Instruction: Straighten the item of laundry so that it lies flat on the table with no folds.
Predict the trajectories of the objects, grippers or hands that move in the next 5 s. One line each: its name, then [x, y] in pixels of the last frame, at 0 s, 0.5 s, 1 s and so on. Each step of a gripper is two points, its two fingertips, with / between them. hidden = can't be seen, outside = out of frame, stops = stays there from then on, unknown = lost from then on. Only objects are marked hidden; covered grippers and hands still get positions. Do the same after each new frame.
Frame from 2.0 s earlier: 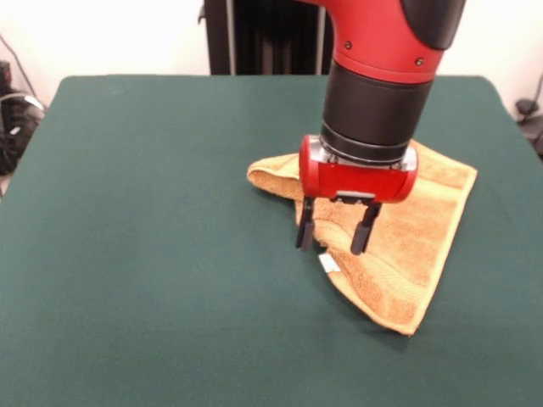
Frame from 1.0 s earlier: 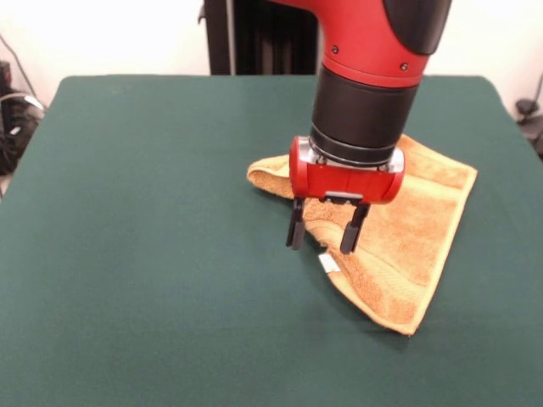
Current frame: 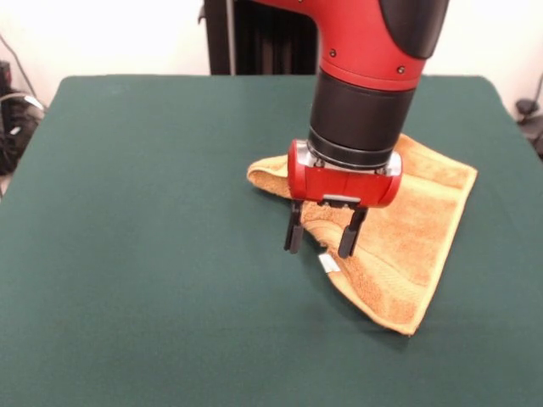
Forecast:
gripper: [339, 260]/[300, 255] [337, 259]/[299, 254] [337, 258]/[299, 253] [336, 263]/[298, 258] [340, 278]/[301, 273] [327, 262]/[290, 257] [321, 251]/[284, 246] [323, 237]/[286, 231] [329, 222]/[290, 216] [326, 205]/[288, 199] [323, 200]/[286, 194]

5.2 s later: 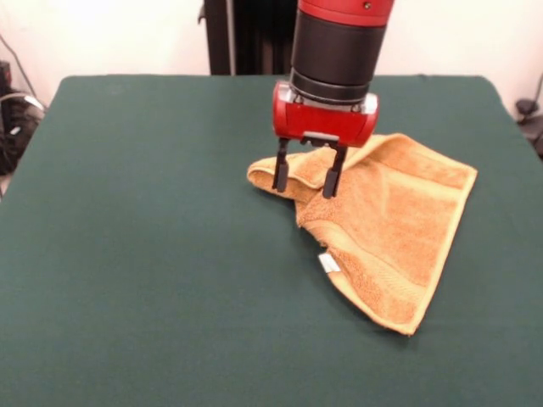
gripper: [324, 200]/[288, 194] [327, 200]/[291, 196] [324, 196]/[289, 192] [324, 192]/[290, 188] [322, 186]/[289, 182] [328, 180]/[295, 177] [350, 176]/[318, 174] [352, 177]/[321, 175] [329, 180]/[297, 177] [326, 185]/[294, 181] [329, 185]/[298, 181]

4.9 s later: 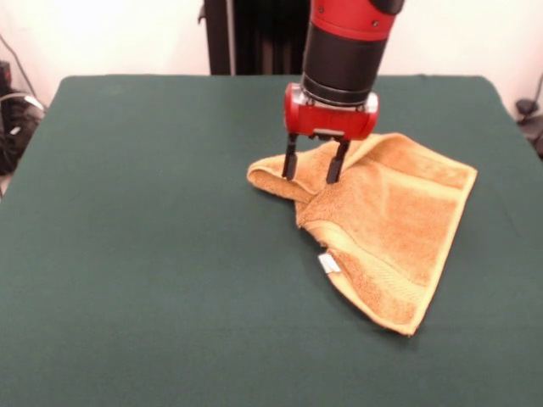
gripper: [329, 185]/[297, 182] [340, 183]/[309, 179] [330, 187]/[299, 183] [320, 200]/[290, 196] [320, 206]/[290, 202] [321, 205]/[291, 202] [332, 200]/[302, 196] [333, 198]/[303, 195] [331, 200]/[301, 196] stops

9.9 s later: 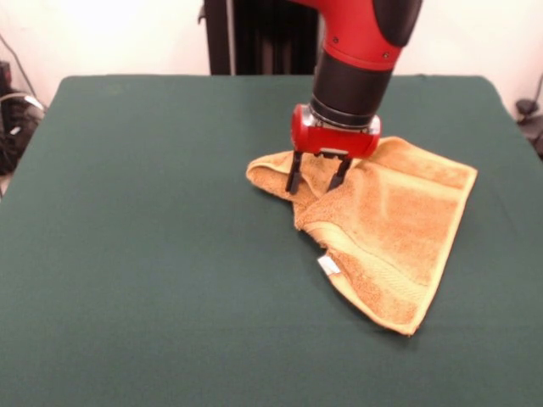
orange towel: [381, 220] [381, 220] [382, 219] [382, 219] [382, 219] [382, 219] [382, 218] [382, 216] [383, 212] stops
gripper: [329, 200]/[299, 196] [329, 200]/[299, 196] [315, 197]/[312, 197] [314, 197]/[314, 197] [314, 197]/[314, 197] [314, 197]/[314, 197] [313, 197]/[313, 197] [315, 193]/[315, 193] [323, 178]/[323, 178] [326, 171]/[326, 171] [326, 171]/[326, 171]

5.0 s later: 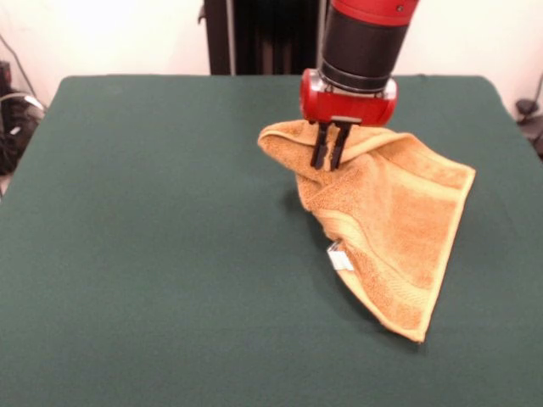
orange towel: [384, 209] [384, 208] [385, 203] [385, 200] [385, 200] [373, 209] [367, 216] stops
gripper: [326, 171]/[326, 171] [327, 170]/[327, 170] [335, 159]/[335, 159] [340, 151]/[340, 151] [340, 151]/[340, 151] [322, 166]/[322, 166] [308, 180]/[308, 180] stops

